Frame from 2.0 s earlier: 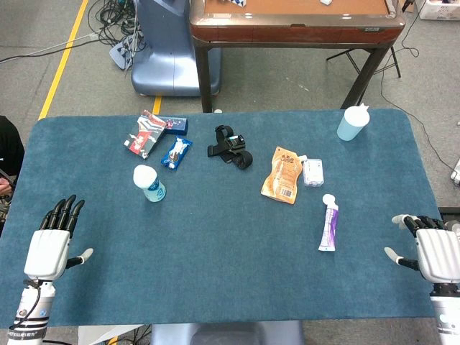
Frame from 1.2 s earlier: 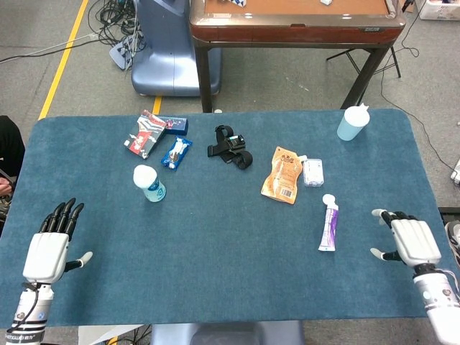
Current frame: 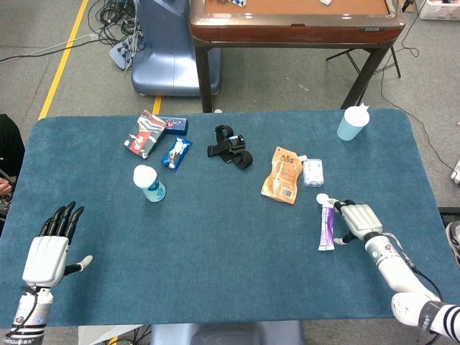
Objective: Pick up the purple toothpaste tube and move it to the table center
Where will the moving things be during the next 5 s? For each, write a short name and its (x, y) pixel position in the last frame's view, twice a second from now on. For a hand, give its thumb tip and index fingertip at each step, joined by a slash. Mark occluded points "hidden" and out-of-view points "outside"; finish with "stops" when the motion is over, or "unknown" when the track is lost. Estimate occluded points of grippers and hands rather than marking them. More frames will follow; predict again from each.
purple toothpaste tube: (326, 225) (313, 226) (311, 229) (313, 228) (315, 226) (316, 226) (316, 227) (314, 232) (313, 234) stops
right robot hand: (335, 240)/(328, 201) (322, 239)/(314, 202) (311, 251)/(294, 210) (310, 267)/(284, 229) (322, 264)/(294, 229) (328, 253)/(306, 214) (328, 243)/(310, 204) (314, 247)/(295, 208) (313, 247)/(296, 209) (315, 241)/(304, 211) (315, 244)/(305, 216)

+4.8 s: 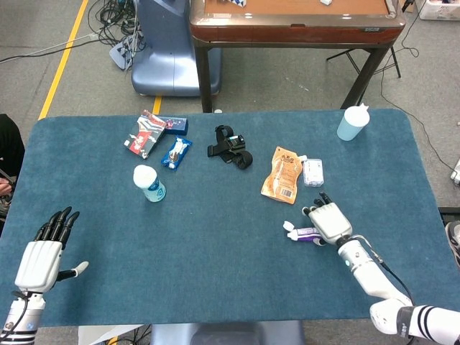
purple toothpaste tube: (313, 234) (314, 240) (315, 243) (311, 239) (302, 232) (279, 227) (252, 226) (239, 228) (239, 229) (238, 227) (238, 225)
left robot hand: (87, 263)/(78, 212) (86, 262)/(77, 212) (84, 263)/(74, 212) (86, 262)/(78, 210) (102, 250)/(105, 200) (135, 240)/(154, 204) (173, 246)/(200, 222) (188, 248)/(216, 227) (185, 246)/(212, 224) (184, 247)/(206, 229) (183, 244)/(209, 223)
right robot hand: (314, 240)/(304, 211) (316, 249)/(305, 224) (313, 249)/(303, 226) (311, 245)/(303, 225) (303, 237)/(294, 218) (278, 231)/(268, 212) (251, 231)/(240, 212) (237, 232)/(227, 214) (237, 233)/(227, 214) (236, 231)/(226, 212) (238, 229)/(229, 211)

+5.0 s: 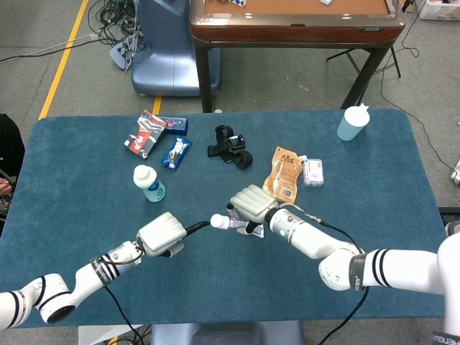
purple toothpaste tube: (238, 225) (233, 229) (210, 237) (187, 234) (180, 232) (179, 232) (178, 234) (177, 234) (176, 236) (188, 237) (206, 241)
left robot hand: (183, 244)/(209, 223) (171, 231)/(179, 192) (164, 212)/(172, 175) (171, 210)/(179, 170) (180, 221)/(189, 176) (182, 224)/(190, 179) (187, 228)/(196, 184) (186, 226)/(195, 183) (185, 224)/(193, 181) (179, 222)/(186, 178) (168, 220)/(172, 176)
right robot hand: (238, 229)/(229, 211) (234, 234)/(228, 216) (210, 243)/(206, 225) (188, 239)/(186, 222) (179, 236)/(177, 218) (176, 236)/(175, 218) (172, 239)/(172, 221) (169, 239)/(170, 222) (171, 240)/(171, 222) (186, 240)/(183, 224) (212, 239)/(196, 214)

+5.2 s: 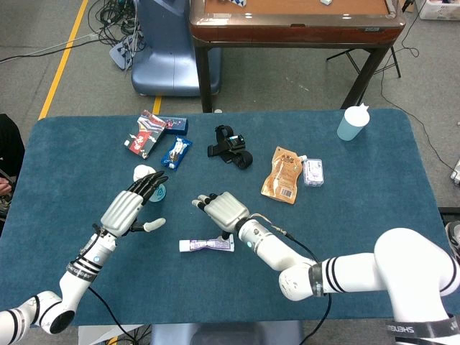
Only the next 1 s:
left robot hand: (165, 220)/(168, 178) (134, 224)/(127, 174) (92, 228)/(83, 182)
right robot hand: (219, 239)/(193, 202) (274, 213)/(259, 170) (342, 216)/(341, 187)

